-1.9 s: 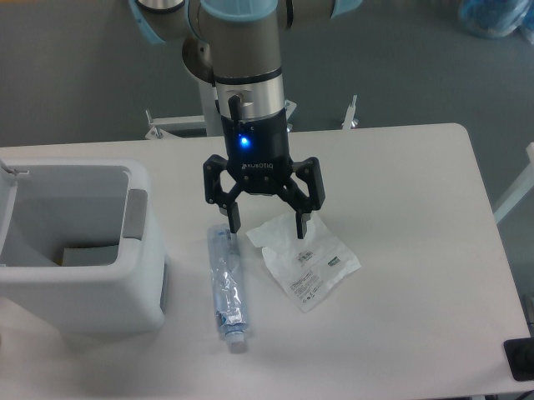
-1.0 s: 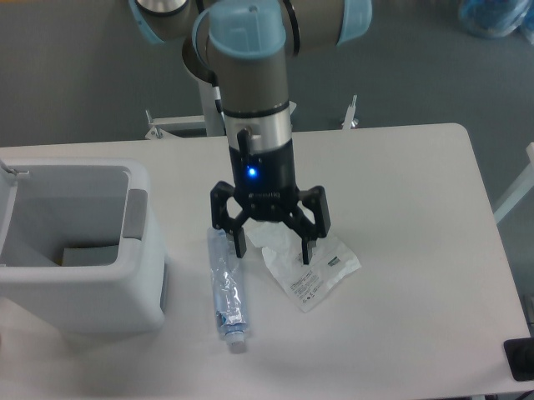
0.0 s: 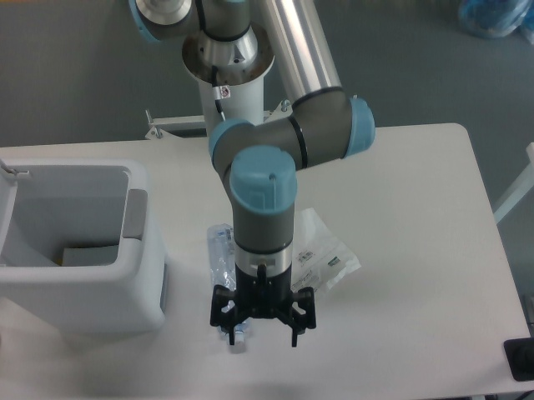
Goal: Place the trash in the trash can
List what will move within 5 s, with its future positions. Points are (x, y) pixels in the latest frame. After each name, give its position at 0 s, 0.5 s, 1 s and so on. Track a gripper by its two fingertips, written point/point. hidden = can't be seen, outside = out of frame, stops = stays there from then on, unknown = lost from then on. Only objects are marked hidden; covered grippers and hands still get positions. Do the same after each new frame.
gripper: (292, 345)/(235, 344) (288, 348)/(236, 348) (276, 348)/(226, 348) (268, 352)/(220, 352) (260, 352)/(213, 351) (256, 348)/(210, 347) (256, 348)/(210, 346) (254, 346)/(214, 345) (252, 346)/(217, 346) (249, 346)/(221, 346) (245, 347)/(225, 346)

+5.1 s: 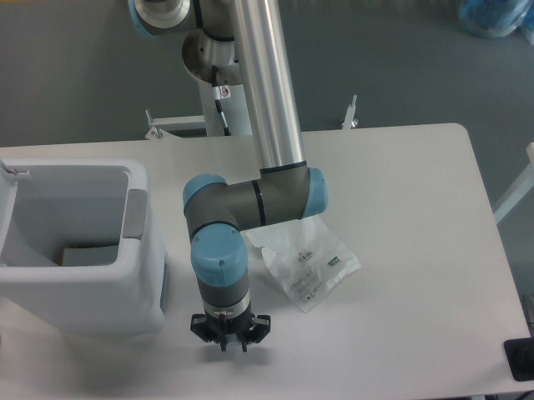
clear plastic bottle: (228, 286) (236, 289) (259, 299) (268, 286) (215, 248) (135, 218) (82, 215) (61, 221) (60, 224) (67, 243) (74, 255)
gripper: (244, 347)/(226, 347) (252, 350)/(233, 350) (271, 365)/(247, 365) (318, 366)/(287, 366) (232, 286)/(195, 283) (130, 257)/(94, 250) (45, 260)/(12, 250) (14, 264)/outside (22, 271)/outside (39, 262)/outside (173, 248)/(103, 235)

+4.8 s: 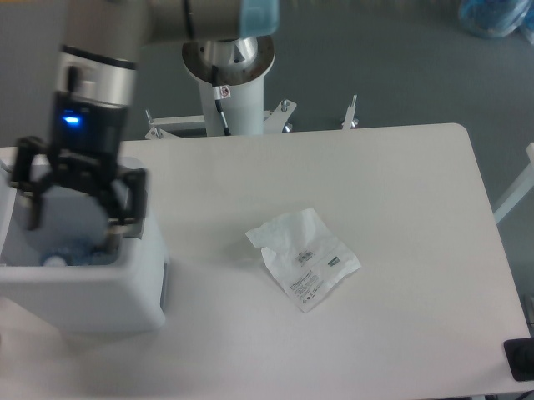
gripper: (100, 246)/(30, 225) (274, 247)/(211, 245) (318, 240)/(264, 247) (321, 249)/(272, 252) (307, 253)/(260, 254) (273, 232)/(230, 229) (270, 229)/(229, 226) (275, 229)/(234, 226) (272, 235)/(232, 231) (271, 239)/(237, 225) (277, 242)/(246, 225)

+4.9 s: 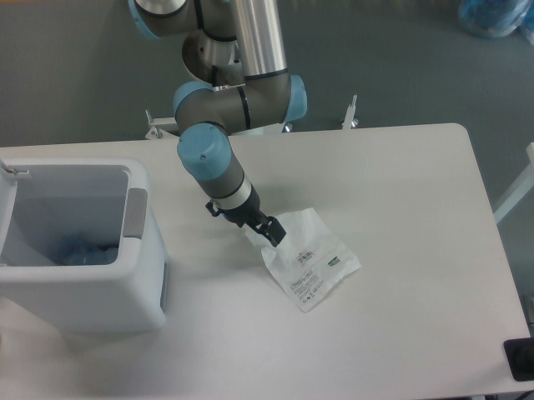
white plastic wrapper: (305, 258) (305, 258) (305, 258) (309, 260) (310, 262) (300, 258) (264, 247) (209, 190) (148, 130) (104, 140) (65, 157)
gripper: (277, 242)/(246, 224) (278, 246)/(248, 227) (273, 244)/(256, 233) (267, 240)/(266, 239) (273, 239)/(273, 239) (285, 223)/(285, 223) (259, 196)/(259, 196) (198, 129)/(198, 129) (146, 71)/(145, 71) (101, 63)/(101, 63) (63, 104)/(63, 104)

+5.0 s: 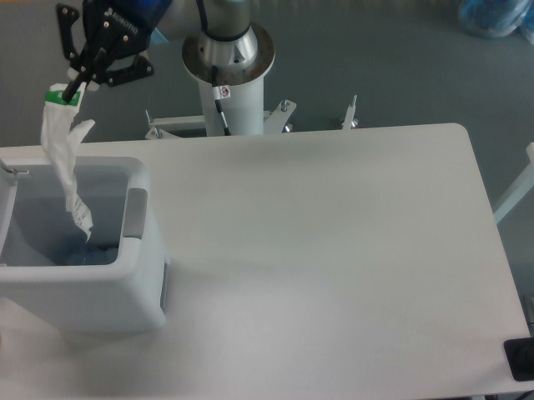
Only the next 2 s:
white plastic wrapper: (65, 157) (55, 170) (73, 193) (82, 208) (75, 247)
gripper: (63, 104)/(63, 104) (61, 119)/(61, 119) (84, 158)/(83, 158) (93, 177)/(85, 174) (119, 185)/(56, 155)

